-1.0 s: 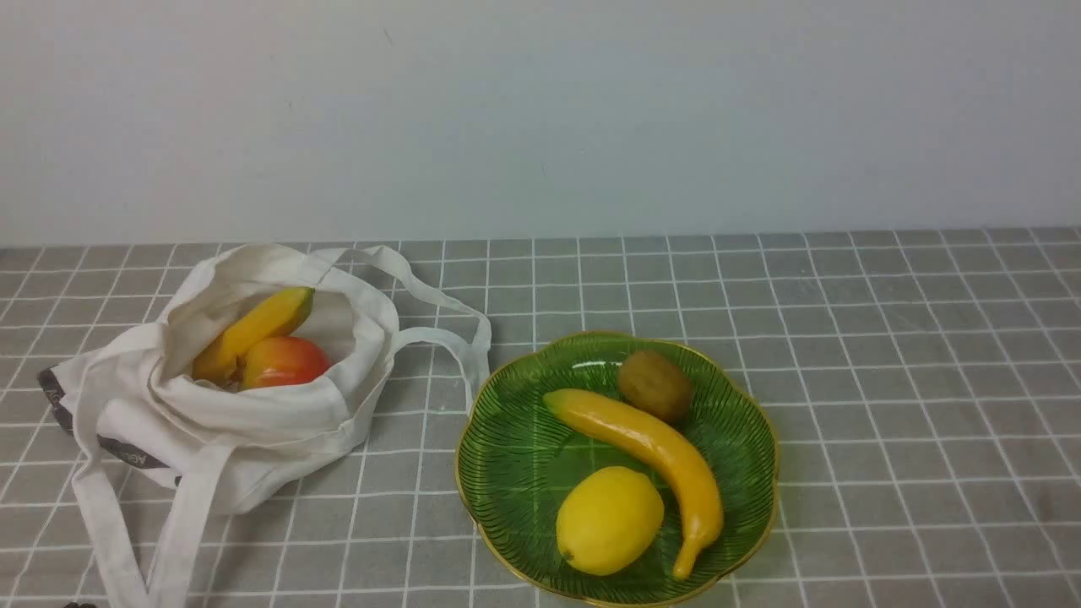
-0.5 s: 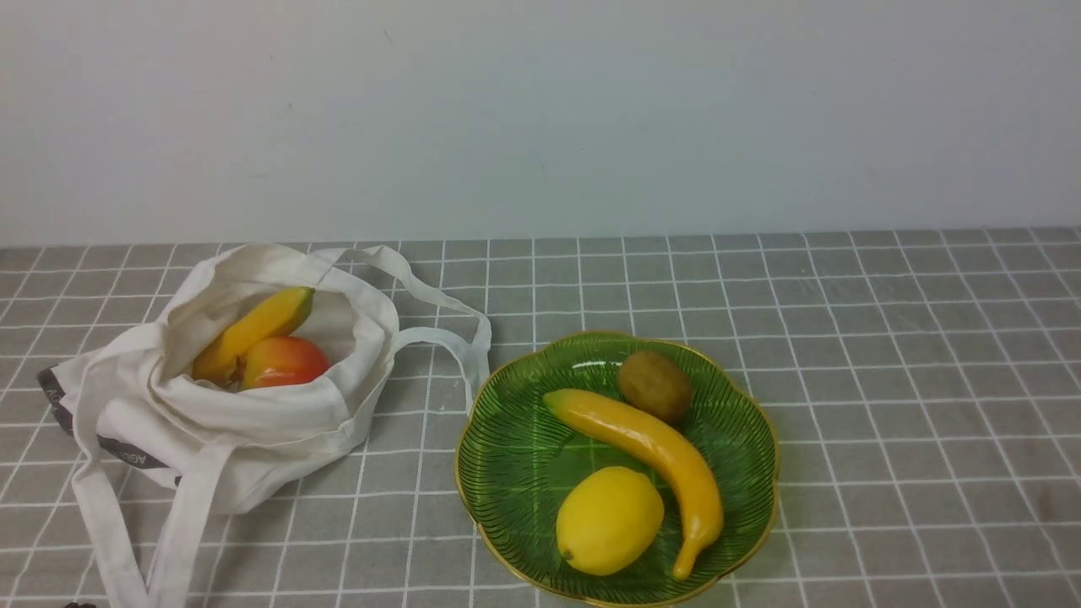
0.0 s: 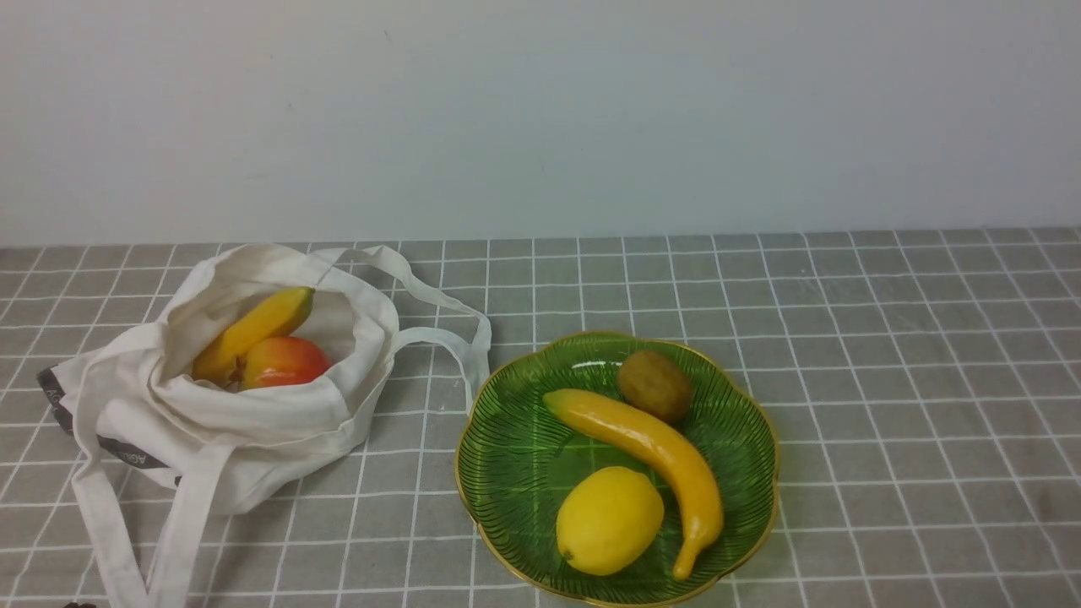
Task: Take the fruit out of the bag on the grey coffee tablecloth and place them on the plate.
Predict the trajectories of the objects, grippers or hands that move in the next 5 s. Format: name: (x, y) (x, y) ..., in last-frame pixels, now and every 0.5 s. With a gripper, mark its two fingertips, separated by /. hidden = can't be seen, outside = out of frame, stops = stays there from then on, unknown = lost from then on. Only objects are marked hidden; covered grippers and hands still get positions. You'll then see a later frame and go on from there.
yellow banana: (247, 334) (247, 334) (247, 334) (247, 334) (247, 334) (247, 334) (247, 334) (261, 302) (279, 262) (313, 213) (349, 307)
red-orange mango: (284, 370) (284, 370) (284, 370) (284, 370) (284, 370) (284, 370) (284, 370) (292, 367) (302, 362) (308, 363) (283, 368)
robot's left gripper: outside outside outside (158, 570)/(158, 570) (164, 475)/(164, 475) (213, 355)/(222, 355) (256, 285)/(333, 297) (267, 301)/(328, 317) (268, 244)/(302, 249) (277, 115)/(314, 108) (311, 210)/(345, 208)

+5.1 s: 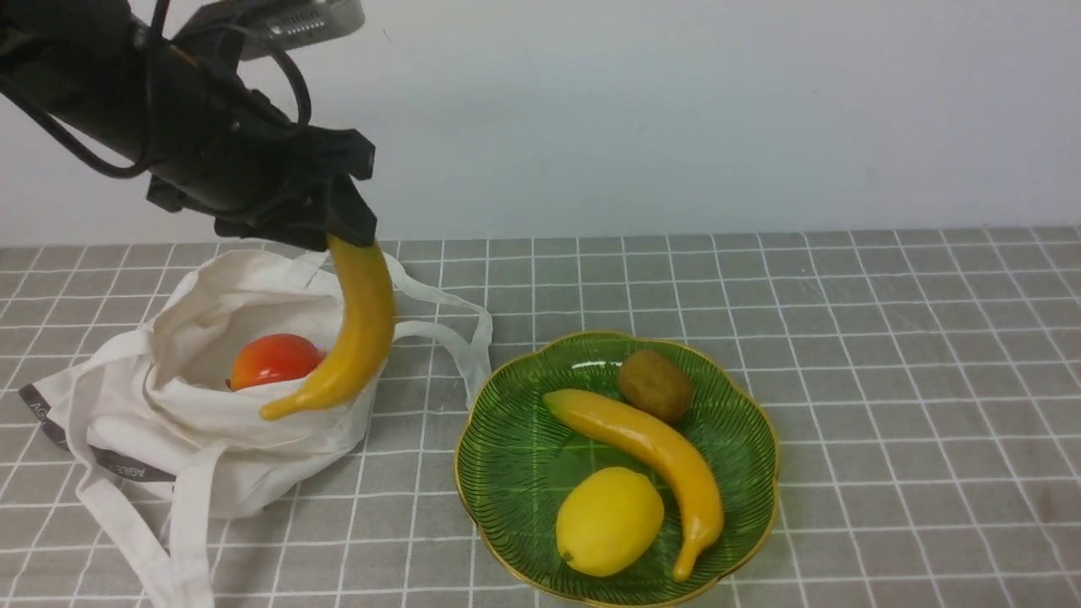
yellow banana: (355, 334) (617, 363) (714, 429) (614, 465) (579, 473) stops
yellow lemon: (608, 520) (609, 527) (611, 544) stops
robot's left gripper: (329, 233)/(363, 229) (607, 272)/(635, 272) (675, 302)/(727, 293) (563, 223)/(599, 205) (332, 195)/(332, 195) (250, 480)/(250, 480) (213, 518)/(213, 518) (197, 534)/(197, 534) outside outside outside

